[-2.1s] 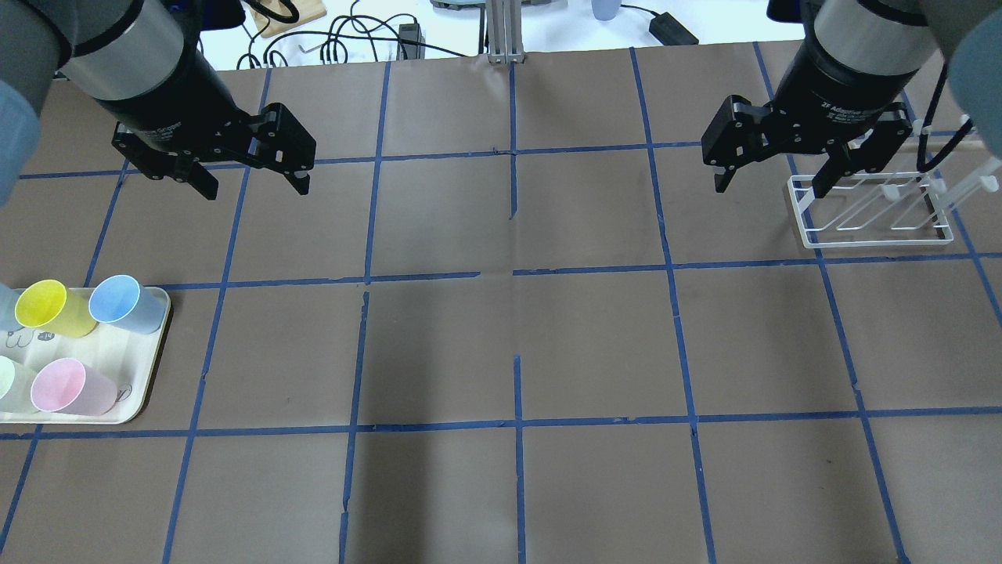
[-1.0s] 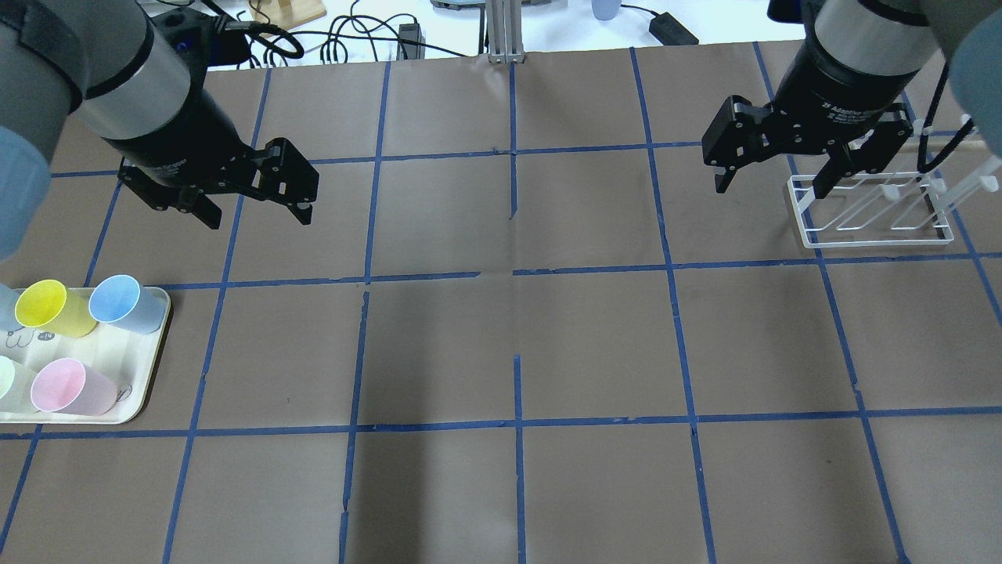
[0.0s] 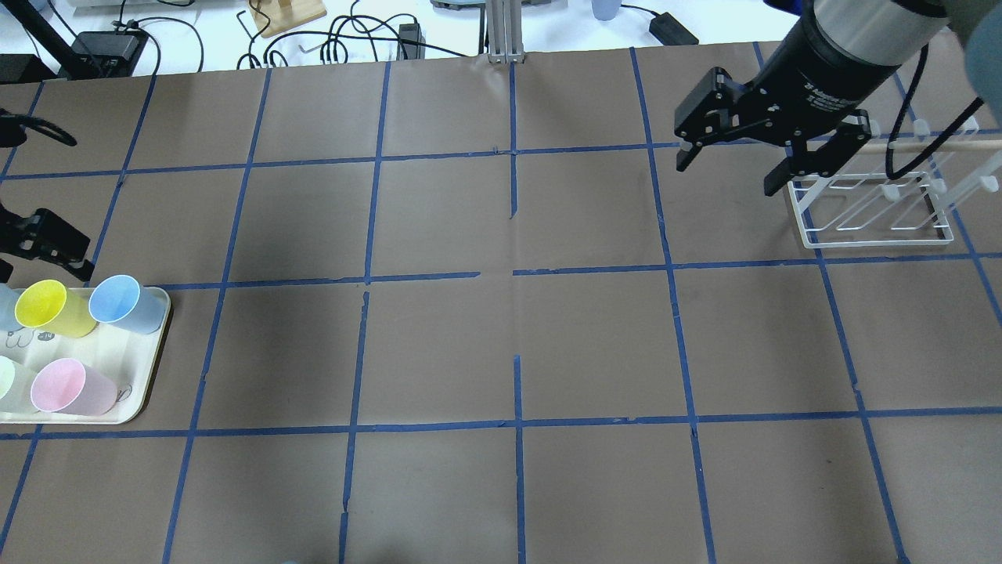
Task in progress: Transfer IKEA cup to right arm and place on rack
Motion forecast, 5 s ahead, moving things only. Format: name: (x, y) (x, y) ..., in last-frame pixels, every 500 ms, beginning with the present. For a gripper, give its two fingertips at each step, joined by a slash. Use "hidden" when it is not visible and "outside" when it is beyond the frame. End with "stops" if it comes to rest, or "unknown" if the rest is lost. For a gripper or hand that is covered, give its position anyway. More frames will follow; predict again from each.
white plastic cup: hidden hidden hidden hidden hidden hidden hidden hidden hidden (187, 174) (309, 125)
robot's left gripper: (11, 275)/(87, 274) outside outside outside outside outside outside outside outside (175, 190)/(175, 188) (316, 144)/(315, 142)
robot's right gripper: (684, 166)/(764, 189) (617, 117)/(682, 164) (563, 69)/(614, 135) (535, 50)/(577, 123) (524, 68)/(552, 146) (521, 73)/(546, 152) (522, 82)/(543, 160) (521, 85)/(538, 164) (520, 77)/(532, 157) (512, 75)/(522, 153) (493, 84)/(503, 160)

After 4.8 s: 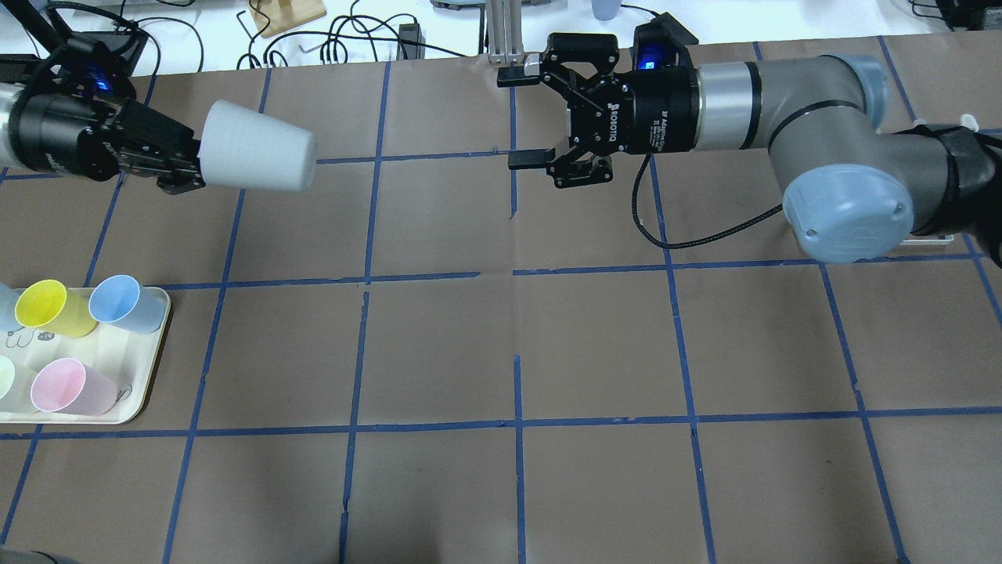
white plastic cup: (257, 147) (361, 102) (418, 102) (430, 111) (448, 111) (463, 111) (463, 111) (459, 108) (498, 100) (562, 123) (633, 168)
robot's left gripper: (251, 168)/(251, 166) (364, 121)/(364, 119) (410, 130)/(409, 128) (419, 142)/(419, 139) (438, 140)/(438, 138) (448, 137)/(448, 134) (439, 157)/(428, 101) (431, 161)/(415, 87) (380, 120)/(361, 28) (346, 126)/(341, 29) (292, 188)/(341, 132)
robot's right gripper: (499, 81)/(509, 157) (492, 82)/(500, 159) (485, 69)/(488, 150) (483, 64)/(484, 148) (459, 74)/(463, 156) (454, 79)/(458, 153) (455, 78)/(458, 149) (459, 74)/(462, 141) (499, 55)/(498, 122) (551, 98)/(568, 150) (610, 155)/(646, 188)

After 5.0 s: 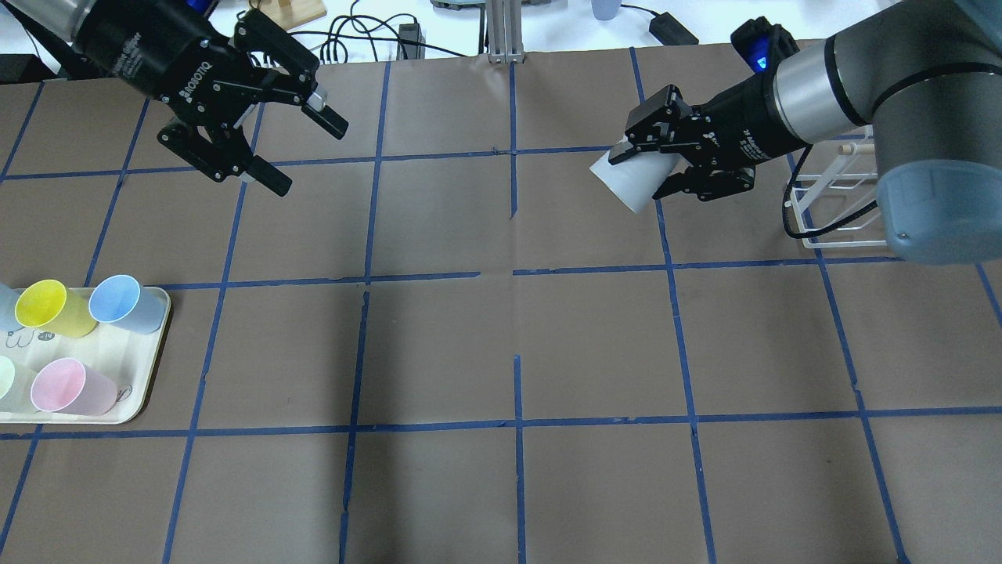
white plastic cup: (637, 171) (725, 181) (842, 174) (912, 184) (922, 197) (910, 191) (900, 190) (889, 208) (883, 213) stops
robot's left gripper: (292, 189)/(344, 136) (300, 192)/(379, 171) (293, 180)/(374, 177) (295, 170)/(377, 162) (278, 166)/(360, 156) (265, 181)/(349, 172) (261, 183)/(346, 175) (261, 183)/(347, 175) (262, 185)/(347, 178) (261, 184)/(345, 181) (243, 179)/(327, 174)
robot's right gripper: (613, 157)/(650, 189) (697, 175)/(746, 188) (809, 161)/(864, 170) (908, 168)/(971, 177) (897, 184)/(957, 193) (889, 178)/(945, 187) (882, 177)/(937, 186) (868, 197)/(922, 206) (861, 207)/(913, 216) (860, 206)/(912, 214) (857, 203)/(921, 213)

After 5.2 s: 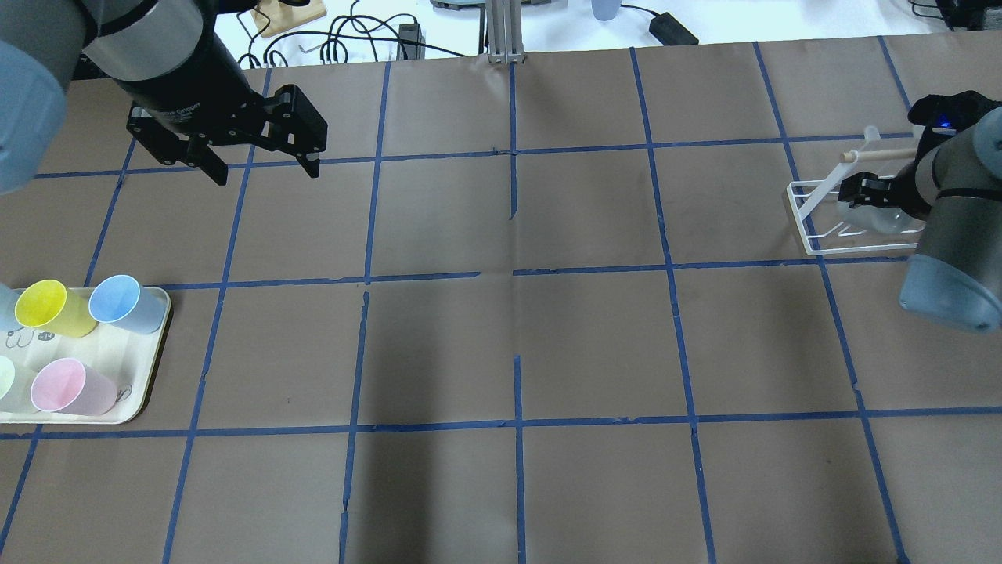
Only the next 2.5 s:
robot's left gripper: (230, 178)/(314, 171) (215, 169)/(299, 160) stops
robot's right gripper: (857, 199)/(927, 211) (881, 177)/(958, 188) (889, 178)/(973, 194) (835, 184)/(924, 194) (737, 215)/(829, 218) (721, 230)/(812, 234)

